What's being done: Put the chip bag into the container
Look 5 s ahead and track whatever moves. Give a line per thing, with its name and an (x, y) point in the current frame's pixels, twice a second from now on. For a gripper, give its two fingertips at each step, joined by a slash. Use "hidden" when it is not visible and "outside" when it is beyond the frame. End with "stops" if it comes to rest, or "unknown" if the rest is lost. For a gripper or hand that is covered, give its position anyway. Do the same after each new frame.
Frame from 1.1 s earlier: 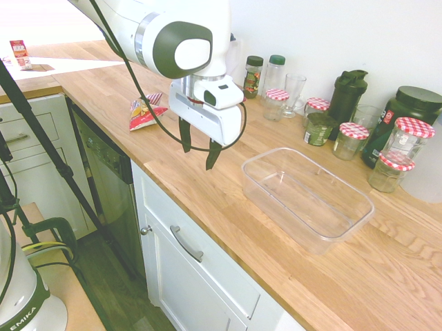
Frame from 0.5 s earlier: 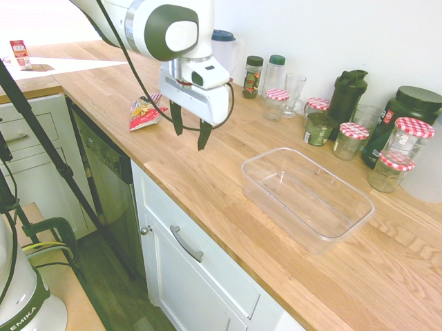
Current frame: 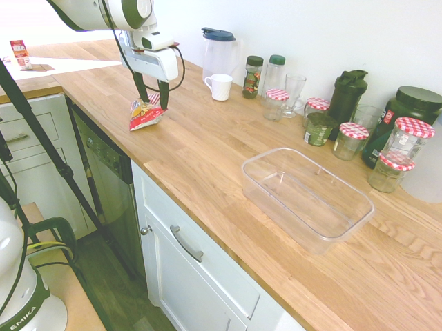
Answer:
red and yellow chip bag: (146, 113) (146, 109) (146, 103) (147, 104) (148, 105) (154, 95) (159, 84) (168, 75) (222, 84) (278, 115) (305, 145)
gripper: (162, 102)/(144, 95) (159, 94)/(143, 89) (161, 98)/(145, 93) (159, 97)/(146, 93) (159, 98)/(151, 95) (154, 94)/(153, 94) (151, 76)/(151, 76) (185, 53)/(185, 53) (244, 63)/(244, 63) (300, 89)/(300, 89) (318, 121)/(318, 121)

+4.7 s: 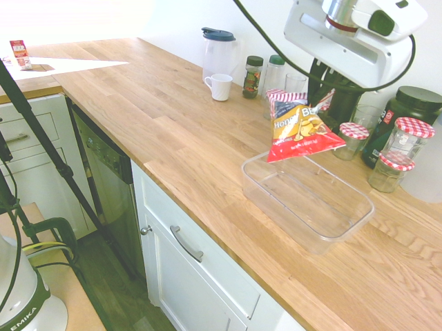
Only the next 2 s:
red and yellow chip bag: (301, 130) (308, 159) (306, 172) (303, 184) (300, 194)
gripper: (314, 104)/(314, 104) (320, 137)/(320, 137) (316, 164)/(316, 164) (311, 178)/(311, 178) (310, 181)/(309, 180)

